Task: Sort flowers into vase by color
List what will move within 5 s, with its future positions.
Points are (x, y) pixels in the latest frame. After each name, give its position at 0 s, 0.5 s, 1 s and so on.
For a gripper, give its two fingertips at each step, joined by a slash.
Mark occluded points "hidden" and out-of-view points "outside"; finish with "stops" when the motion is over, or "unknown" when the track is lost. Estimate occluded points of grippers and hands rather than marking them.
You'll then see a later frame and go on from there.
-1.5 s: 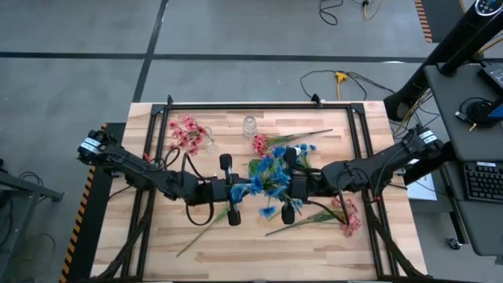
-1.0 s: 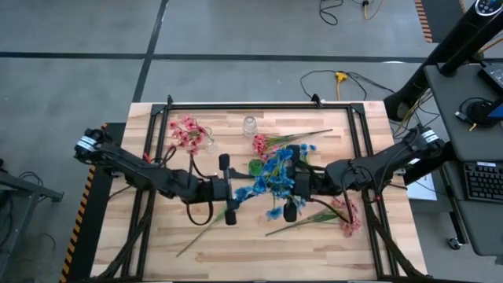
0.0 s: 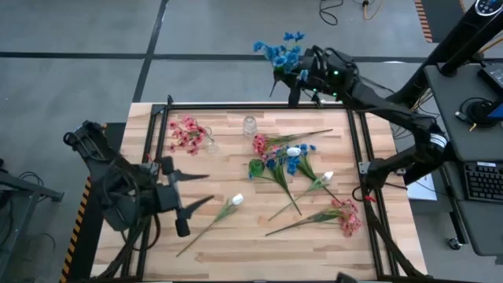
blue flower bunch: (281, 60) (274, 68) (267, 77) (260, 85) (259, 86) (259, 85) (259, 85) (258, 89) (258, 95) (258, 101) (259, 105)
robot's right gripper: (272, 73)/(272, 72) (265, 85)/(265, 84) (256, 93)/(257, 92) (253, 95)/(254, 94) (253, 95)/(253, 95) (253, 95)/(254, 94) (253, 95)/(254, 94) (253, 99)/(254, 93) (256, 104)/(259, 95) (258, 103)/(263, 92) (260, 102)/(265, 91)

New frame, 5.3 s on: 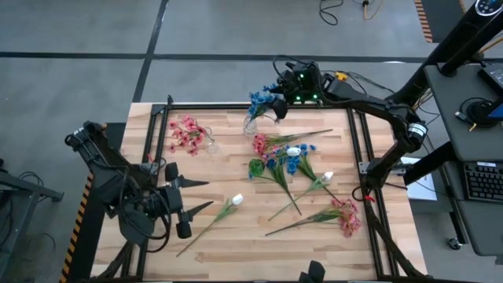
white tulip: (215, 221) (215, 221) (215, 221) (215, 221) (215, 221) (216, 221) (217, 222) (219, 225) (222, 230) (229, 245) (234, 246)
robot's left gripper: (210, 183)/(214, 200) (216, 198)/(218, 214) (212, 216)/(214, 230) (210, 223)/(213, 235) (208, 218)/(212, 228) (211, 222)/(212, 227) (211, 225)/(211, 225) (213, 226)/(213, 226) (216, 232)/(216, 232) (227, 252)/(227, 252) (230, 241)/(230, 241)
robot's right gripper: (262, 102)/(269, 91) (268, 102)/(275, 92) (274, 99)/(281, 88) (284, 94)/(291, 83) (283, 104)/(288, 91) (282, 113)/(286, 100) (289, 115)/(293, 100) (289, 136)/(293, 119) (291, 171)/(294, 151) (285, 206)/(286, 186) (281, 212)/(281, 193)

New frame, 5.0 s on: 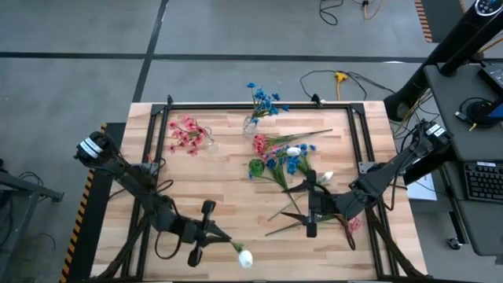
white tulip: (234, 246) (233, 236) (241, 219) (243, 217) (244, 218) (245, 217) (245, 214) (251, 201) (254, 180) (254, 161) (257, 151)
robot's left gripper: (230, 241)/(230, 241) (229, 231)/(229, 231) (236, 217)/(236, 217) (236, 215)/(236, 215) (237, 215)/(237, 215) (237, 215)/(237, 215) (237, 211)/(236, 219) (238, 201)/(239, 214) stops
robot's right gripper: (281, 212)/(281, 193) (271, 221)/(271, 202) (253, 225)/(254, 206) (234, 224)/(236, 205) (233, 220)/(234, 210) (233, 215)/(233, 214) (234, 214)/(234, 213) (246, 201)/(246, 200) (249, 182)/(249, 182) (250, 162)/(250, 161) (256, 146)/(256, 145)

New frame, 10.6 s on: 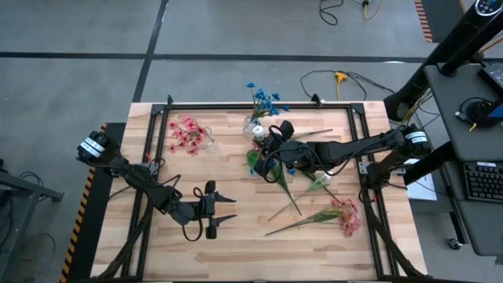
white tulip: (257, 143) (257, 145) (258, 148) hidden hidden hidden hidden (266, 153) stops
robot's left gripper: (236, 202)/(237, 214) (236, 202)/(237, 214) (236, 202)/(237, 214) (236, 202)/(237, 214) (236, 202)/(237, 214) (236, 202)/(237, 214) (236, 202)/(237, 214) (237, 202)/(237, 214) (247, 214)/(248, 226) (263, 227)/(265, 239) (268, 222)/(270, 234)
robot's right gripper: (254, 139)/(254, 138) (253, 140)/(254, 137) (252, 141)/(256, 136) (250, 142)/(258, 132) (249, 140)/(259, 126) (249, 136)/(259, 122) (255, 156)/(263, 138) (288, 203)/(291, 184) (286, 218)/(287, 199) (293, 228)/(293, 210) (298, 226)/(297, 208)

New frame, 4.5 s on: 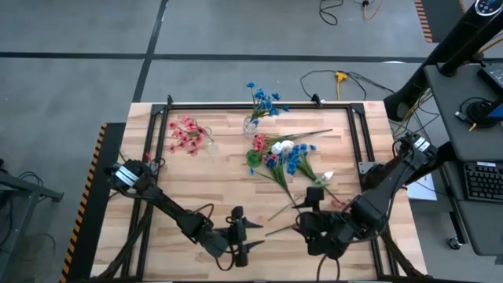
white tulip: (304, 193) (304, 193) (304, 193) (304, 193) (304, 193) (307, 196) (304, 203) (290, 213) (274, 231) (267, 240) (264, 242)
robot's left gripper: (263, 227)/(265, 239) (268, 222)/(270, 234) (283, 206)/(286, 217) (283, 199)/(286, 210) (286, 201)/(289, 210) (285, 202)/(285, 202) (281, 205)/(281, 205) (255, 219)/(255, 219) (238, 231)/(238, 231) (234, 239)/(234, 239) (231, 243)/(231, 243)
robot's right gripper: (293, 228)/(293, 210) (298, 226)/(297, 208) (305, 213)/(305, 195) (303, 211)/(304, 193) (301, 212)/(302, 194) (301, 212)/(302, 194) (301, 212)/(302, 194) (301, 213)/(301, 195) (298, 216)/(298, 197) (291, 217)/(291, 198) (291, 216)/(291, 198)

